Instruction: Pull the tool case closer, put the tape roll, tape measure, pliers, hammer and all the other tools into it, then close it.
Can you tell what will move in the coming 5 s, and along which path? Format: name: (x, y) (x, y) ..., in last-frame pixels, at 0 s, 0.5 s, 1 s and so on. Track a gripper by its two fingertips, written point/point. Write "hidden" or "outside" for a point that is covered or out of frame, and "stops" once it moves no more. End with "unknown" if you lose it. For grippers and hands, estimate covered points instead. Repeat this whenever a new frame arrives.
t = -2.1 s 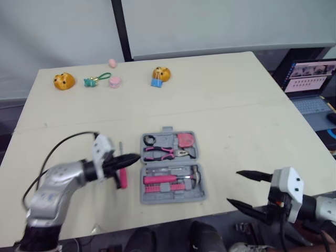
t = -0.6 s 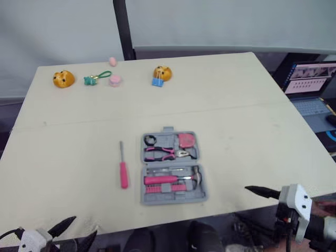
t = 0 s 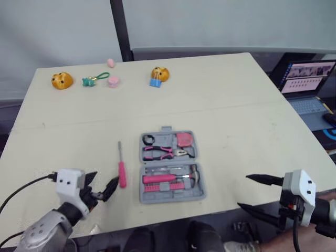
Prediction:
pink-handled screwdriver: (123, 166) (123, 166) (123, 166) (123, 166) (123, 166) (123, 166) (123, 166) (103, 160) (131, 171) (160, 175) (172, 180)
left gripper: (97, 172)/(119, 176) (103, 165)/(126, 167) (109, 162)/(132, 161) (116, 163)/(137, 162) (119, 162)/(139, 161) (120, 164)/(139, 164) (121, 168)/(128, 167) (100, 159)/(107, 162) (130, 167)/(133, 175) (154, 173)/(156, 181) (167, 175)/(168, 185)
right gripper: (245, 176)/(237, 203) (245, 172)/(237, 199) (245, 170)/(237, 197) (245, 168)/(236, 196) (246, 167)/(236, 194) (248, 167)/(238, 194) (248, 166)/(237, 193) (250, 173)/(239, 199) (249, 177)/(239, 205) (248, 181)/(238, 209) (248, 185)/(238, 212)

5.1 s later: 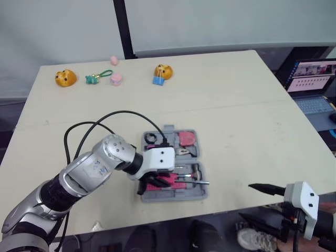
pink-handled screwdriver: (173, 181) (170, 190) (172, 191) (174, 191) stops
left gripper: (169, 176)/(170, 186) (166, 187)/(167, 195) (168, 188)/(169, 195) (170, 188)/(172, 195) (172, 188)/(174, 195) (173, 186)/(175, 191) (174, 181)/(175, 185) (173, 179)/(174, 181) (172, 184)/(172, 186) (171, 190)/(171, 192) (171, 190)/(171, 192)
right gripper: (248, 185)/(238, 213) (247, 183)/(237, 211) (246, 184)/(236, 211) (245, 185)/(235, 213) (245, 185)/(235, 213) (245, 184)/(234, 212) (245, 182)/(234, 209) (244, 180)/(233, 208) (244, 177)/(233, 204) stops

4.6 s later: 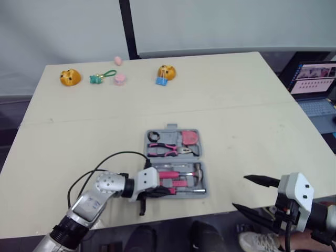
pink-handled screwdriver: (174, 191) (174, 191) (174, 192) (174, 193) (172, 193) (172, 193) (172, 193) (172, 193) (172, 193) (173, 195) (172, 201)
left gripper: (170, 191)/(170, 193) (171, 190)/(171, 192) (172, 190)/(172, 193) (165, 187)/(165, 189) (132, 172)/(132, 174) (116, 188)/(116, 190) (130, 171)/(130, 173) (141, 162)/(141, 164) (146, 162)/(146, 163) (147, 163)/(147, 165) (145, 169)/(145, 171)
right gripper: (243, 176)/(232, 203) (243, 178)/(232, 205) (244, 179)/(233, 206) (247, 179)/(236, 205) (248, 178)/(239, 199) (240, 182)/(240, 184) (227, 168)/(227, 170) (212, 160)/(212, 161) (202, 158)/(202, 160) (196, 159)/(196, 161) (194, 164)/(194, 165)

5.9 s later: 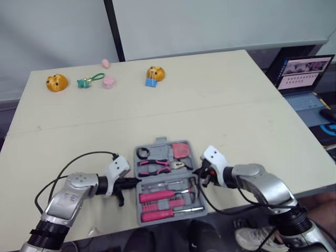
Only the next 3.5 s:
grey tool case: (169, 183) (169, 183) (169, 183) (169, 183) (168, 183) (166, 183) (165, 183) (164, 192)
left gripper: (142, 180)/(142, 181) (145, 190)/(145, 191) (147, 200)/(147, 202) (150, 210)/(150, 212) (153, 209)/(153, 211) (153, 209)/(153, 211) (152, 209)/(152, 211) (119, 222)/(119, 224)
right gripper: (192, 172)/(192, 173) (193, 160)/(193, 161) (194, 148)/(194, 149) (194, 136)/(195, 138) (188, 137)/(188, 139) (182, 140)/(183, 141) (174, 142)/(175, 144) (186, 160)/(184, 173)

